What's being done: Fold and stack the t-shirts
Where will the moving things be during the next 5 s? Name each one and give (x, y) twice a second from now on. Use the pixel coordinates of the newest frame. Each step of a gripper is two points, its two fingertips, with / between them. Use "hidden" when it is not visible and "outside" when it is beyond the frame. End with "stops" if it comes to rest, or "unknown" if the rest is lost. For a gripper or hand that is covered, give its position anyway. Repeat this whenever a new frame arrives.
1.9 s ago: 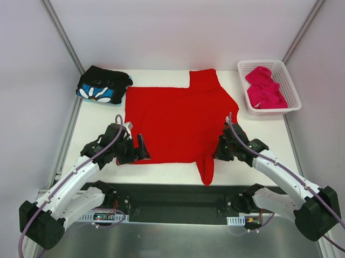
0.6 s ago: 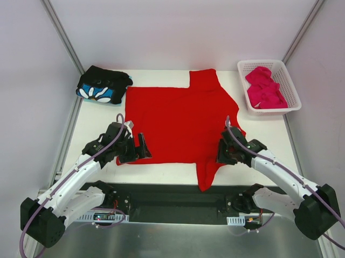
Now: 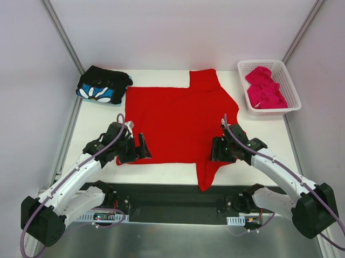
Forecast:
robot's left gripper: (136, 159)/(151, 156) (136, 159)/(151, 156) (136, 159)/(151, 156) (136, 159)/(151, 156) (132, 161)/(147, 156) (121, 159)/(132, 151) (116, 162)/(124, 152) (116, 161)/(123, 152) (118, 163)/(124, 155) (119, 165)/(124, 158) (120, 162)/(121, 161)
robot's right gripper: (210, 159)/(220, 160) (211, 159)/(219, 160) (211, 161)/(217, 162) (213, 164)/(214, 164) (216, 154)/(216, 154) (218, 157)/(218, 157) stops

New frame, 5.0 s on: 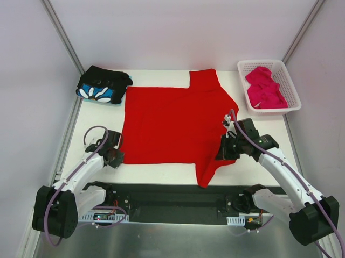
red t-shirt: (183, 124) (184, 122) (183, 121) (183, 119) (183, 117) (182, 115) (180, 115) (179, 116) stops
robot's left gripper: (120, 161)/(121, 161) (121, 144)/(121, 143) (117, 146)/(117, 145) (117, 146)/(117, 146) (118, 144)/(118, 144) (117, 144)/(118, 144) (117, 147)/(117, 147) (120, 154)/(120, 154) (129, 153)/(129, 153) (131, 152)/(133, 151) (131, 151)/(133, 150)
robot's right gripper: (216, 159)/(216, 159) (223, 152)/(223, 152) (235, 146)/(235, 146) (241, 139)/(241, 139) (240, 125)/(240, 125) (238, 107)/(238, 107) (236, 105)/(236, 105) (236, 116)/(236, 116) (232, 116)/(232, 116) stops

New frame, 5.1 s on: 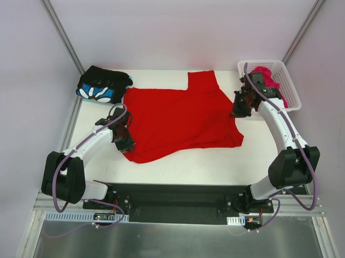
robot's left gripper: (131, 151)/(133, 150) (130, 150)/(132, 149) (129, 144)/(132, 143) (130, 150)/(132, 150) (131, 152)/(134, 151) (134, 153)/(136, 152) (133, 154)/(135, 154) (133, 155)/(135, 154) (133, 156)/(134, 156) (127, 147)/(127, 147) (116, 157)/(116, 156)
robot's right gripper: (231, 116)/(231, 116) (230, 116)/(230, 116) (230, 116)/(230, 116) (230, 116)/(230, 116) (230, 117)/(230, 117) (230, 117)/(230, 117) (230, 116)/(230, 116) (230, 116)/(230, 116) (230, 116)/(230, 116) (232, 116)/(232, 116) (244, 105)/(244, 105)

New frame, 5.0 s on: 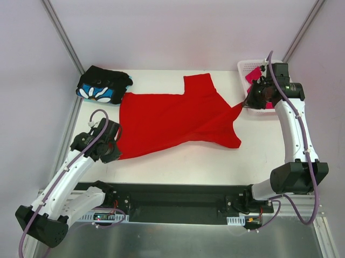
robot's left gripper: (115, 158)/(115, 157) (116, 155)/(117, 155) (123, 134)/(123, 134) (121, 135)/(121, 135) (114, 148)/(114, 148) (113, 149)/(113, 149) (113, 145)/(114, 145) (123, 142)/(123, 142) (133, 135)/(133, 135) (133, 126)/(133, 126) (118, 127)/(119, 127)
robot's right gripper: (243, 105)/(243, 105) (243, 105)/(243, 105) (227, 116)/(227, 116) (226, 127)/(226, 127) (234, 133)/(234, 133) (238, 133)/(238, 133) (238, 128)/(238, 128) (234, 124)/(234, 124) (231, 124)/(231, 124) (229, 123)/(229, 123) (231, 106)/(231, 106)

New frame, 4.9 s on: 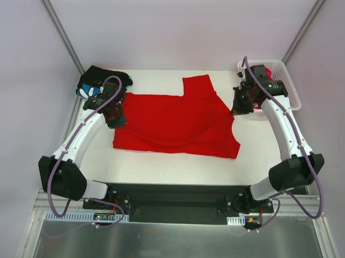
red t-shirt: (177, 121) (177, 120) (177, 119) (178, 120) (177, 123) (176, 129) (176, 131) (174, 129) (174, 127) stops
robot's left gripper: (122, 126)/(122, 126) (116, 131)/(116, 131) (115, 135)/(115, 135) (115, 143)/(115, 143) (114, 150)/(115, 150) (112, 161)/(113, 160) (114, 171)/(114, 170) (113, 165)/(113, 165) (115, 156)/(115, 155) (120, 141)/(120, 141) (122, 138)/(122, 138)
robot's right gripper: (232, 114)/(232, 114) (230, 100)/(230, 100) (234, 108)/(234, 108) (241, 130)/(241, 130) (240, 138)/(240, 138) (240, 153)/(240, 153) (240, 150)/(240, 150) (234, 129)/(234, 129) (231, 122)/(231, 122) (230, 111)/(230, 111) (227, 112)/(227, 112)

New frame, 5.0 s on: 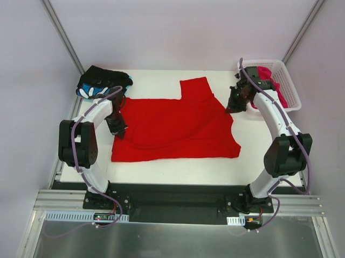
robot's left gripper: (122, 138)/(122, 138) (124, 135)/(124, 135) (120, 132)/(121, 132) (117, 131)/(118, 131) (115, 135)/(116, 135) (110, 139)/(112, 138) (118, 139)/(121, 137) (120, 138)/(121, 138) (115, 133)/(115, 133) (111, 133)/(112, 133) (106, 134)/(121, 126)
robot's right gripper: (227, 112)/(227, 112) (223, 109)/(223, 109) (219, 104)/(225, 105) (212, 116)/(219, 116) (199, 123)/(205, 123) stops

